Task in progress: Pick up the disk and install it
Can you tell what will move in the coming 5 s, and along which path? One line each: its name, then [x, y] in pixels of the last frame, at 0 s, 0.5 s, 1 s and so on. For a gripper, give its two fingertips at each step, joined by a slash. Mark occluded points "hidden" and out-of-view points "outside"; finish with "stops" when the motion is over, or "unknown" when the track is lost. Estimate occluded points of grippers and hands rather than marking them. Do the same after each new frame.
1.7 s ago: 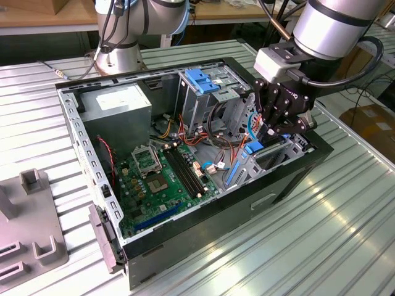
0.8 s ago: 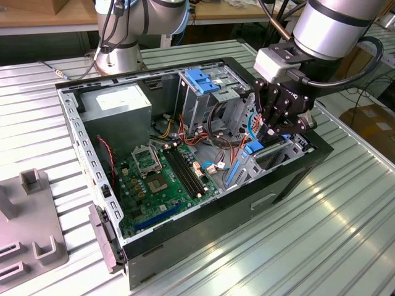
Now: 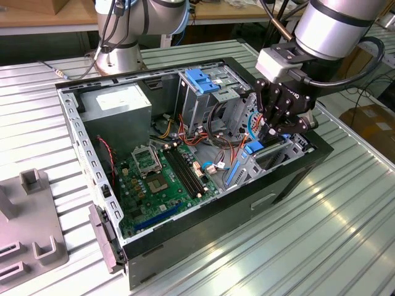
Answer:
black power connector with coloured wires: [263, 139] [265, 138] [268, 137] [270, 136] [271, 135] [272, 133] [272, 132] [274, 129] [276, 126] [279, 123] [279, 122]
gripper: [266, 135]/[266, 135] [269, 134]/[269, 135] [272, 133]/[272, 133] [273, 133]/[273, 133] [274, 133]/[274, 133] [274, 133]/[274, 133] [275, 131]/[275, 131] [278, 127]/[278, 127] [280, 125]/[281, 125] stops

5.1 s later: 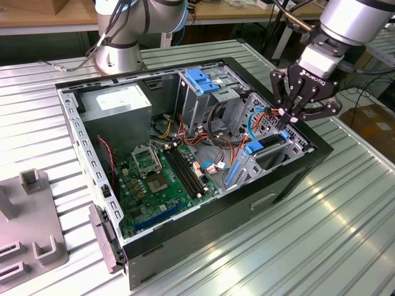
black power connector with coloured wires: [280, 122] [280, 121] [281, 120] [283, 119] [284, 118] [287, 116] [292, 115] stops
gripper: [283, 124]/[283, 124] [283, 124]/[283, 124] [283, 124]/[283, 124] [284, 124]/[284, 124] [284, 124]/[284, 124] [289, 122]/[289, 122] [295, 119]/[295, 119] [297, 118]/[297, 118] [298, 118]/[298, 118] [295, 113]/[302, 115] [293, 109]/[299, 110]

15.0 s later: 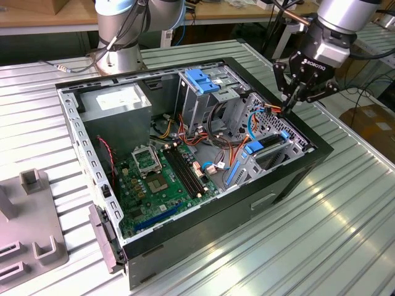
black power connector with coloured wires: [283, 112] [281, 113] [280, 113] [279, 113] [279, 113] [278, 113] stops
gripper: [284, 107]/[287, 108] [282, 108]/[285, 109] [281, 109]/[284, 110] [280, 109]/[283, 110] [280, 109]/[283, 110] [280, 109]/[283, 110] stops

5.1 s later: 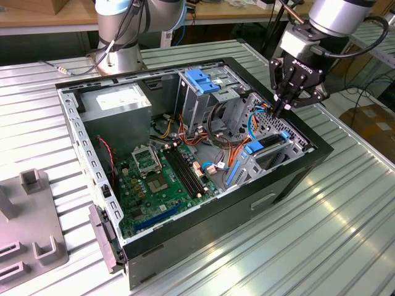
black power connector with coloured wires: [275, 114] [274, 116] [273, 118] [272, 119] [273, 122] [274, 125] [274, 126] [273, 128] [273, 130] stops
gripper: [278, 110]/[280, 112] [278, 111]/[280, 113] [276, 112]/[279, 114] [274, 113]/[276, 115] [277, 117]/[279, 119] [278, 119]/[280, 121] [278, 121]/[280, 123] [277, 122]/[279, 124] [277, 125]/[279, 127] stops

